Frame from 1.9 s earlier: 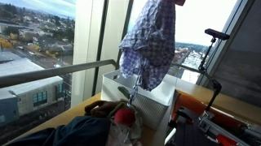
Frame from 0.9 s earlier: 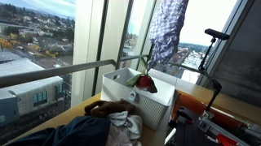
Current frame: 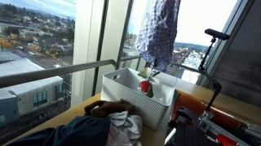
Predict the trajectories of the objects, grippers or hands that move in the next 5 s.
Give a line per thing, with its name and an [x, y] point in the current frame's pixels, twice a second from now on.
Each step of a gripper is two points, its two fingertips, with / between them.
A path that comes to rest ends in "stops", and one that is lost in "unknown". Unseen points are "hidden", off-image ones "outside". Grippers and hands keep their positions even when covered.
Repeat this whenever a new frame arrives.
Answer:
purple checkered garment: [158, 32] [149, 38] [140, 53] [139, 66] [137, 81] [134, 85] [133, 86] [134, 86] hidden hidden hidden
red radish plush toy: [146, 85] [138, 86] hidden hidden hidden hidden hidden hidden hidden hidden hidden
bright pink cloth: hidden [172, 2] [162, 8] [156, 28] [150, 68] [142, 85] [138, 91] [138, 91] [138, 91] hidden hidden
gripper: outside outside outside [152, 22]/[152, 22] [157, 42]/[156, 41] [166, 39]/[163, 37] [161, 41]/[160, 41] [136, 64]/[133, 71] [106, 93]/[97, 110] [89, 117]/[77, 141] [92, 123]/[82, 144]

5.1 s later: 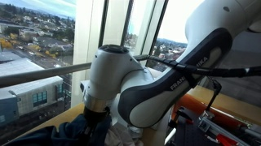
dark blue garment: [69, 134] [70, 133] [77, 132] [95, 122] [112, 93] [122, 66] [133, 39] [140, 26] [140, 45] [140, 64] [139, 83]
pale pink garment: [120, 138] [122, 138] [131, 137] [141, 130] [148, 101] [156, 68] [165, 35] [169, 21] [164, 44] [161, 68] [158, 93]
off-white cloth: [128, 125] [129, 126] [134, 124] hidden [133, 118] [138, 96] [144, 73] [147, 62] [146, 71] [145, 76] hidden
brown plush animal: hidden hidden [111, 109] hidden [110, 116] stops
gripper: [94, 124]/[84, 144] [96, 131]/[91, 143] [104, 129]/[102, 135] [119, 106]/[117, 111] [135, 62]/[133, 63] [153, 10]/[152, 8] outside outside [158, 15]/[157, 13] [154, 43]/[153, 43] [154, 58]/[151, 57]

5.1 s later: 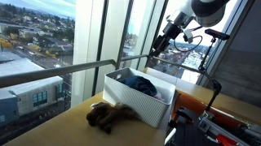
brown plush animal: [110, 116] [110, 116] [110, 116] [110, 116] [110, 116] [110, 116] [110, 117] [110, 120] [111, 126] [118, 120] [127, 105]
light grey sock: [99, 108] [99, 108] [99, 108] [99, 108] [99, 108] [99, 108] [99, 109] [101, 111] [103, 115] [105, 118] [106, 119]
gripper: [155, 57]/[151, 56] [155, 41]/[151, 39] [142, 54]/[138, 58] [126, 85]/[122, 100] [110, 95]/[103, 112] [113, 98]/[107, 112] [113, 104]/[108, 119] [114, 110]/[109, 124] [114, 122]/[112, 129] [121, 125]/[121, 125] [129, 84]/[129, 84]

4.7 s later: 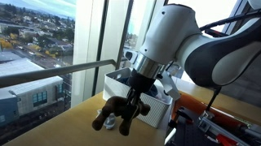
brown plush animal: [121, 112] [133, 99] [145, 87] [149, 83] [149, 83] [149, 84] [149, 84] [149, 84] hidden [149, 84] [149, 84]
light grey sock: [106, 119] [106, 119] [106, 119] [106, 119] [106, 119] [106, 119] [106, 119] [106, 119] [106, 119] [107, 119] [113, 104]
gripper: [124, 112]/[124, 112] [136, 63]/[136, 63] [146, 71]/[146, 71] [146, 84]/[144, 86] [142, 50]/[136, 52] [131, 55]/[125, 60] [119, 81]/[111, 93] [108, 96]/[98, 108] [106, 107]/[96, 121] [105, 115]/[99, 123] [108, 106]/[107, 107]

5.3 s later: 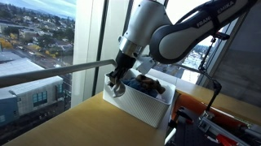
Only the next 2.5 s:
brown plush animal: [149, 84] [149, 84] [150, 87] stops
light grey sock: [117, 88] [145, 66] [151, 77] [156, 91] [157, 89] [157, 89]
gripper: [113, 86]/[112, 87] [138, 63]/[137, 63] [152, 88]/[151, 88] [154, 93]/[150, 96] [154, 73]/[148, 77] [155, 59]/[149, 61]

